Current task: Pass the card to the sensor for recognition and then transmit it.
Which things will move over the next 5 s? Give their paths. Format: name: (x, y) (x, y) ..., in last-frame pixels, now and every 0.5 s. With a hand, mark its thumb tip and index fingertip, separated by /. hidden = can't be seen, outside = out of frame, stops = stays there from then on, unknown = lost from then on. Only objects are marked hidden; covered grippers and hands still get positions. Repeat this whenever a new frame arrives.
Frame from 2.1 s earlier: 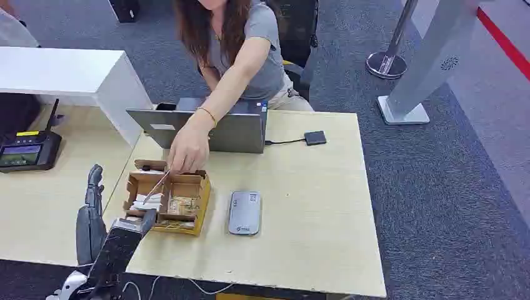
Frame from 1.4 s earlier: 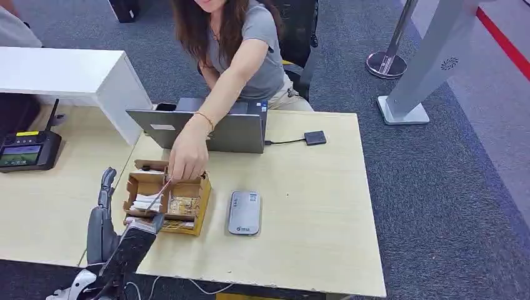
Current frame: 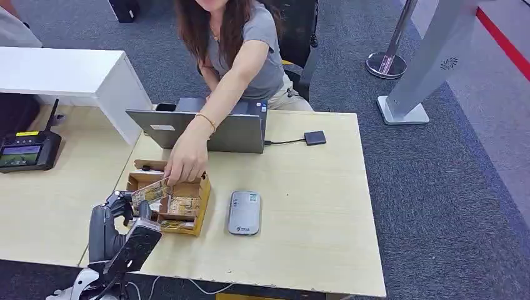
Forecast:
translucent printed card: (151, 192) (153, 190) (157, 181) (165, 162) (206, 168) (229, 181) (246, 201) (250, 210) (249, 211) (248, 210) (237, 194)
gray laptop: (201, 127) (201, 128) (206, 119) stops
five-fingered robot hand: (144, 202)/(130, 196) (145, 201)/(132, 195) (149, 191)/(138, 184) (156, 172)/(149, 167) (204, 174)/(201, 165) (224, 187)/(226, 178) (241, 206)/(247, 198) (247, 215)/(254, 209) (247, 217)/(255, 211) (248, 215)/(256, 210) (234, 201)/(239, 192)
seated woman's right hand (as seen in image): (166, 175)/(171, 184) (203, 107)/(215, 127) (241, 85)/(238, 89) (243, 80)/(242, 83) (229, 68)/(231, 79) (246, 61)/(242, 56) (269, 86)/(270, 85) (273, 129)/(276, 135) (276, 143)/(277, 150) (280, 150)/(277, 156) (274, 147)/(273, 156)

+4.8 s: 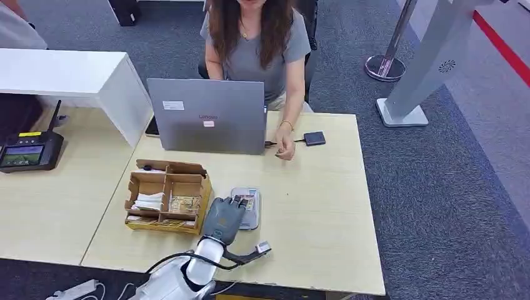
translucent printed card: (239, 203) (235, 180) (227, 162) (205, 146) (187, 148) (183, 149) (186, 140) (232, 93) (273, 94) (281, 116) (282, 121)
five-fingered robot hand: (238, 210)/(245, 201) (229, 188)/(231, 179) (218, 172)/(215, 164) (195, 158)/(186, 152) (181, 159)/(171, 152) (177, 160)/(167, 152) (184, 162)/(161, 138) (184, 164)/(148, 127) (181, 165)/(139, 121) (181, 177)/(147, 130) (185, 198)/(161, 146)
seated woman's right hand (as seen in image): (280, 150)/(277, 155) (266, 143)/(267, 157) (246, 124)/(252, 150) (228, 123)/(234, 149) (196, 133)/(202, 144) (197, 133)/(196, 142) (198, 123)/(198, 131) (239, 77)/(236, 86) (272, 80)/(270, 91) (276, 105)/(278, 117) (277, 112)/(279, 123)
seated woman's left hand (as seen in image): outside outside outside outside outside outside outside outside (216, 78)/(206, 75) (215, 82)/(205, 80) (214, 89)/(203, 89)

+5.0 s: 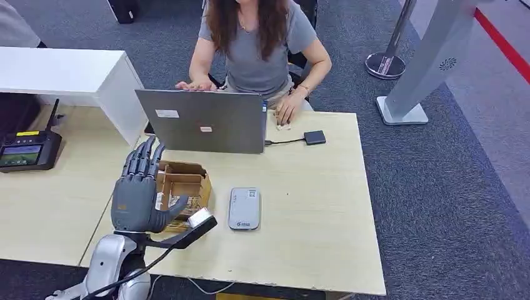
five-fingered robot hand: (185, 198)/(161, 146) (181, 198)/(169, 145) (169, 201)/(169, 148) (142, 216)/(159, 155) (136, 233)/(154, 172) (113, 265)/(146, 208) (115, 246)/(144, 194) (148, 230)/(171, 184) (160, 234)/(184, 189) (170, 246)/(195, 200) (174, 254)/(199, 208)
seated woman's left hand (as seen in image): (214, 89)/(203, 89) (225, 91)/(219, 94) outside outside outside outside outside outside outside (229, 86)/(224, 92) (200, 83)/(193, 86)

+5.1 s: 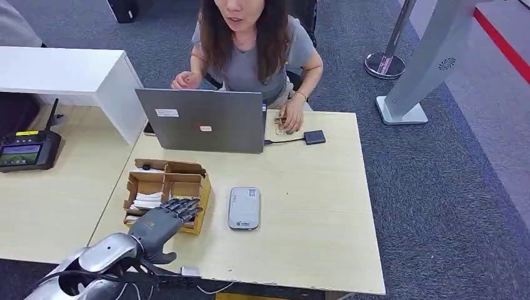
yellow cardboard box with dividers: (167, 197) (167, 197) (167, 197) (167, 197) (167, 197) (167, 187) (175, 180) stops
five-fingered robot hand: (175, 255)/(200, 210) (174, 256)/(200, 211) (175, 259)/(202, 214) (171, 255)/(199, 211) (174, 252)/(200, 208) (173, 254)/(196, 210) (168, 263)/(191, 216) (170, 256)/(187, 211) (170, 253)/(183, 204) (163, 253)/(172, 203) (158, 253)/(164, 202)
seated woman's right hand (as seen in image): (281, 117)/(282, 128) (279, 118)/(282, 129) (278, 118)/(282, 129) (288, 106)/(288, 124) (244, 153)/(231, 174) (217, 162)/(206, 178) (228, 159)/(215, 178) (276, 101)/(276, 112) (278, 109)/(280, 115) (275, 115)/(279, 123) (275, 115)/(278, 123)
seated woman's left hand (as seen in image): (193, 82)/(185, 85) outside outside (176, 79)/(166, 81) (150, 142)/(139, 153) (145, 149)/(133, 161) (147, 138)/(139, 152) (210, 80)/(204, 86) (232, 89)/(226, 94) outside outside

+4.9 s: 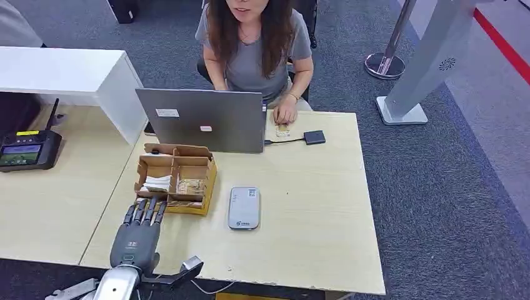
translucent printed card: (282, 127) (282, 127) (282, 127) (282, 127) (282, 127) (282, 127) (282, 127) (282, 127) (292, 129) stops
gray laptop: (205, 121) (205, 121) (205, 121) (205, 121) (205, 121) (205, 121) (205, 121) (205, 121) (205, 121) (205, 121) (223, 123)
black USB adapter: (315, 138) (315, 138) (315, 138) (315, 138) (315, 138) (315, 138) (315, 138) (315, 138) (315, 138) (315, 138) (330, 137)
five-fingered robot hand: (157, 254)/(164, 203) (158, 247)/(163, 196) (159, 239)/(162, 189) (159, 234)/(159, 185) (153, 239)/(151, 192) (148, 241)/(148, 194) (145, 237)/(148, 191) (143, 232)/(151, 188) (143, 229)/(154, 189) (147, 231)/(157, 191) (153, 231)/(155, 185)
seated woman's right hand (as seen in image): (275, 115)/(278, 123) (275, 115)/(278, 123) (275, 115)/(278, 123) (275, 115)/(277, 123) (274, 115)/(277, 123) (274, 115)/(277, 123) (275, 115)/(277, 123) (274, 115)/(277, 123) (282, 121)/(289, 127) (269, 116)/(262, 128) (284, 114)/(281, 124)
bystander's left hand (as seen in image): outside outside outside outside outside outside outside outside (55, 108)/(67, 119) (94, 175)/(100, 186) (101, 137)/(112, 151)

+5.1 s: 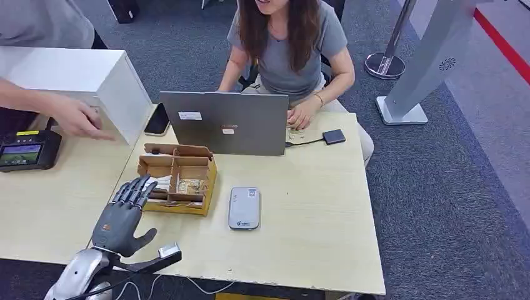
translucent printed card: (296, 128) (306, 109) (296, 100) (331, 112) (366, 124) (359, 153) (342, 186) (342, 161) (343, 140) (349, 147) (351, 154)
gray laptop: (228, 123) (228, 123) (229, 123) (242, 124) (255, 125) (258, 125) (258, 125) (269, 128) (278, 131) (279, 133) (280, 136)
black USB adapter: (334, 137) (334, 137) (334, 137) (345, 136) (356, 136) (352, 152) (344, 172) (358, 177) (370, 180) stops
yellow printed card: (93, 117) (29, 74) (25, 75) (75, 61) (124, 48) (158, 76) (188, 114) stops
five-fingered robot hand: (154, 230)/(155, 184) (159, 232)/(154, 184) (160, 233)/(153, 185) (133, 222)/(136, 175) (106, 210)/(119, 164) (119, 204)/(132, 158) (142, 200)/(154, 152) (147, 203)/(153, 157) (150, 207)/(152, 161) (145, 206)/(148, 160) (142, 204)/(145, 159)
seated woman's right hand (as seen in image): (289, 114)/(288, 123) (306, 103)/(304, 114) (291, 98)/(278, 109) (328, 109)/(326, 124) (365, 121)/(373, 139) (360, 150)/(366, 166) (344, 182)/(344, 196) (343, 153)/(332, 162) (343, 131)/(322, 136) (346, 136)/(325, 141) (346, 142)/(326, 147)
seated woman's left hand (as seen in image): outside outside outside outside outside outside outside outside (258, 102)/(244, 102) (256, 106)/(241, 108) (253, 110)/(237, 114)
bystander's left hand (as seen in image): (100, 123)/(113, 138) (27, 71)/(27, 77) (17, 82)/(13, 94) (67, 64)/(64, 73) (118, 46)/(115, 52) (109, 28)/(108, 34) (85, 11)/(88, 17) outside outside outside outside

